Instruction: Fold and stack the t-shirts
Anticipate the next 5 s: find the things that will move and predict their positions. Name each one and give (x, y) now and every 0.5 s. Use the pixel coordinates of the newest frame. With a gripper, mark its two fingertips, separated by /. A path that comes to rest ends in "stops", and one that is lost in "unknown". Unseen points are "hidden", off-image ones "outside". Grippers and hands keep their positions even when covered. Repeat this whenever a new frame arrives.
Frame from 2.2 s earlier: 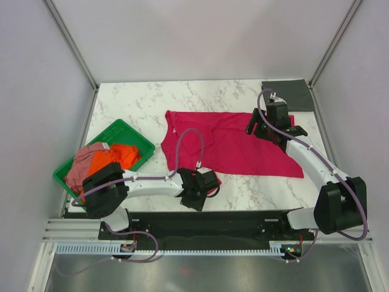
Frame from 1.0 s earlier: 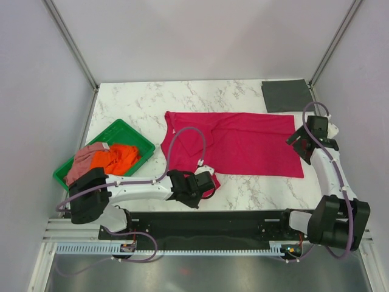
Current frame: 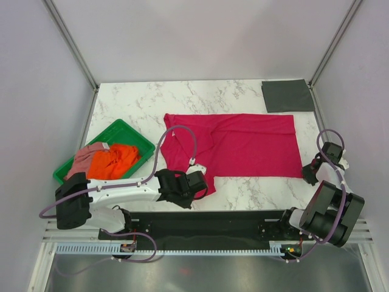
crimson t-shirt: (230, 147) (230, 147) (230, 141) (230, 138) (230, 136) (230, 135) (230, 134) (230, 134) (230, 135) (231, 135) (233, 136)
robot's left gripper: (187, 203)/(187, 203) (183, 180)/(183, 180) (183, 144)/(183, 144) (181, 130)/(181, 130) (178, 121)/(178, 121) (175, 122)/(175, 122) (173, 125)/(173, 125) (171, 123)/(177, 125) (203, 150)/(209, 152) (179, 162)/(186, 163) (177, 158)/(184, 160)
robot's right gripper: (303, 176)/(304, 178) (308, 173)/(308, 173) (308, 152)/(308, 152) (305, 143)/(305, 143) (304, 139)/(304, 139) (298, 136)/(298, 136) (297, 134)/(297, 134) (298, 126)/(304, 130) (291, 140)/(295, 143) (295, 146)/(299, 149) (297, 148)/(302, 152)

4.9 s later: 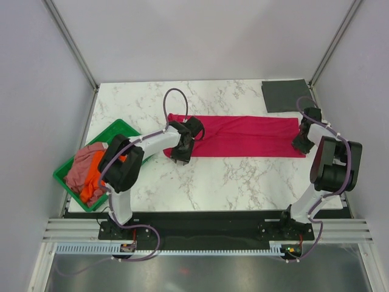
robot's left gripper: (177, 162)/(184, 164) (162, 133)/(170, 131) (147, 126)/(152, 121) (147, 130)/(153, 125) (147, 131)/(153, 126) (147, 134)/(152, 128) (147, 135)/(152, 129) (149, 135)/(155, 130) (155, 138)/(161, 133) (156, 138)/(162, 134) (178, 147)/(183, 145)
robot's right gripper: (297, 149)/(301, 153) (256, 124)/(264, 125) (193, 126)/(199, 119) (182, 130)/(186, 123) (182, 130)/(182, 130) (186, 123)/(186, 123) (193, 114)/(193, 114) (195, 110)/(195, 110) (200, 112)/(200, 112) (203, 113)/(205, 112) (200, 121)/(206, 118)

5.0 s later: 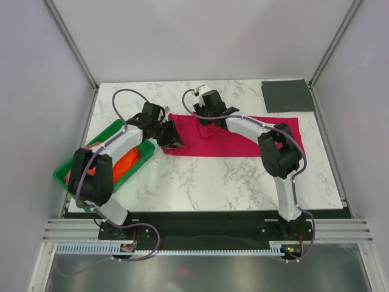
robot's left gripper: (178, 146)/(183, 144) (174, 148)/(180, 146) (175, 150)/(176, 149) (174, 150)/(174, 150) stops
robot's right gripper: (200, 120)/(206, 117) (200, 135)/(206, 130) (201, 133)/(206, 129) (204, 128)/(204, 128) (217, 120)/(217, 120) (220, 123)/(222, 122) (198, 131)/(203, 127) (196, 133)/(200, 130) (199, 134)/(202, 131) (199, 136)/(202, 133) (205, 131)/(205, 131)

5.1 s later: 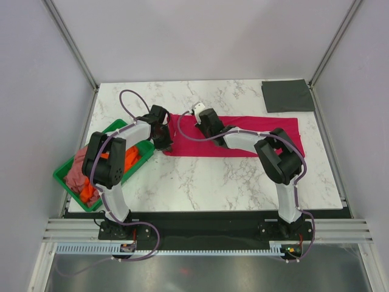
crimson t-shirt: (233, 136) (233, 136) (233, 136) (233, 136) (233, 136) (233, 136) (233, 136) (233, 136) (232, 131) (229, 126) (227, 122)
robot's left gripper: (171, 150)/(171, 150) (171, 150)/(171, 150) (169, 151)/(171, 150) (168, 138)/(173, 136) (166, 132)/(172, 130) (169, 135)/(172, 133) (173, 137)/(175, 136) (173, 137)/(175, 136) (176, 120)/(178, 119) (171, 103)/(173, 101) (170, 93)/(174, 90)
robot's right gripper: (208, 128)/(208, 128) (217, 125)/(217, 125) (221, 116)/(225, 115) (219, 127)/(226, 125) (204, 141)/(221, 137) (205, 143)/(222, 139) (213, 136)/(232, 134) (219, 142)/(239, 142) (222, 138)/(241, 139) (218, 130)/(238, 132) (224, 133)/(243, 136)

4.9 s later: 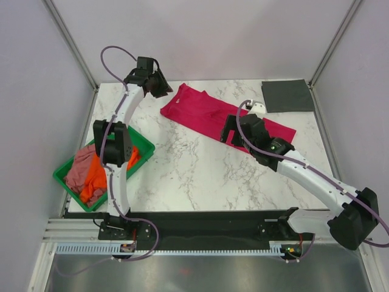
crimson t-shirt: (227, 122) (227, 123) (227, 123) (225, 125) (222, 125) (221, 125) (221, 125) (221, 125) (221, 126) (221, 129) (218, 136)
robot's left gripper: (168, 94)/(173, 91) (179, 105)/(183, 103) (175, 117)/(179, 114) (174, 111)/(178, 109) (170, 105)/(175, 102) (204, 112)/(210, 110) (243, 150)/(243, 150) (251, 163)/(251, 163) (263, 163)/(263, 163) (264, 171)/(264, 171) (235, 194)/(235, 194)
robot's right gripper: (222, 132)/(241, 135) (258, 139)/(270, 144) (273, 155)/(276, 157) (265, 168)/(268, 170) (253, 165)/(258, 167) (263, 132)/(268, 133) (263, 141)/(267, 141) (264, 143)/(268, 144) (264, 146)/(267, 147) (265, 144)/(269, 145) (257, 140)/(261, 141)

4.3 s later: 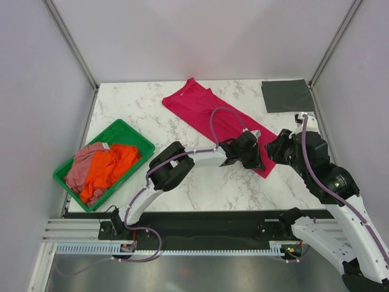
crimson t-shirt: (221, 126) (219, 134) (217, 142) (215, 150) (215, 151) (215, 151) (215, 151) (216, 150) (219, 148) (221, 146) (221, 145)
robot's left gripper: (265, 170)/(265, 170) (246, 185)/(246, 185) (218, 203)/(218, 203) (212, 205)/(212, 205) (210, 199)/(213, 199) (215, 190)/(218, 191) (215, 188)/(218, 189) (193, 184)/(196, 184) (187, 171)/(191, 171) (192, 176)/(195, 176) (194, 178)/(197, 178)
robot's right gripper: (265, 145)/(268, 145) (260, 140)/(264, 140) (240, 130)/(245, 131) (221, 110)/(230, 110) (217, 99)/(222, 100) (216, 94)/(219, 94) (216, 92)/(216, 92) (221, 93)/(221, 93) (231, 93)/(231, 93) (240, 92)/(240, 92) (239, 89)/(242, 92)

